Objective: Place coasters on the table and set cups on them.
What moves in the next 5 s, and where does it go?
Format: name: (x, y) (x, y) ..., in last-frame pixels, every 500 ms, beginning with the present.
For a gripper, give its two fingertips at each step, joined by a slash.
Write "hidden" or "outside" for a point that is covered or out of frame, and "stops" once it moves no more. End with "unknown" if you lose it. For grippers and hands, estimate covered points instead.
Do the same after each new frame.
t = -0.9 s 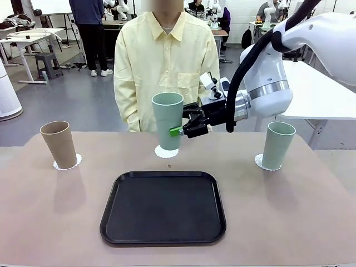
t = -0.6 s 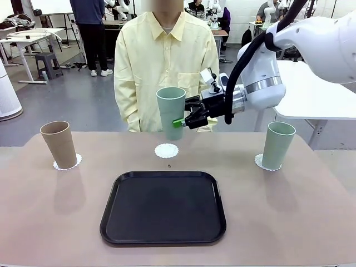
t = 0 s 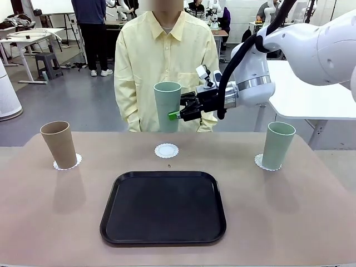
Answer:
light green cup: (168, 106) (168, 106) (171, 109) (170, 114) (167, 124) (166, 128) (165, 132) stops
robot's right gripper: (169, 106)/(169, 116) (169, 106)/(169, 117) (171, 109)/(172, 119) (168, 113)/(170, 124) (167, 123)/(170, 133) (165, 127)/(168, 137) (165, 131)/(168, 140) (165, 130)/(169, 141) (165, 132)/(169, 142) (168, 133)/(172, 143) (176, 134)/(177, 143)

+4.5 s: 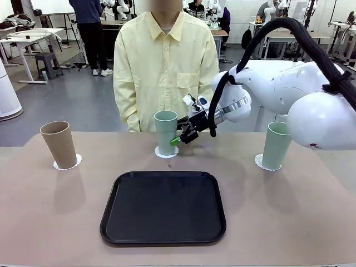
robot's right gripper: (168, 133)/(172, 143) (176, 134)/(177, 143) (199, 129)/(193, 136) (227, 131)/(212, 135) (243, 136)/(221, 143) (252, 143)/(229, 152) (250, 142)/(227, 150) (252, 146)/(229, 151) (308, 154)/(292, 143) outside outside

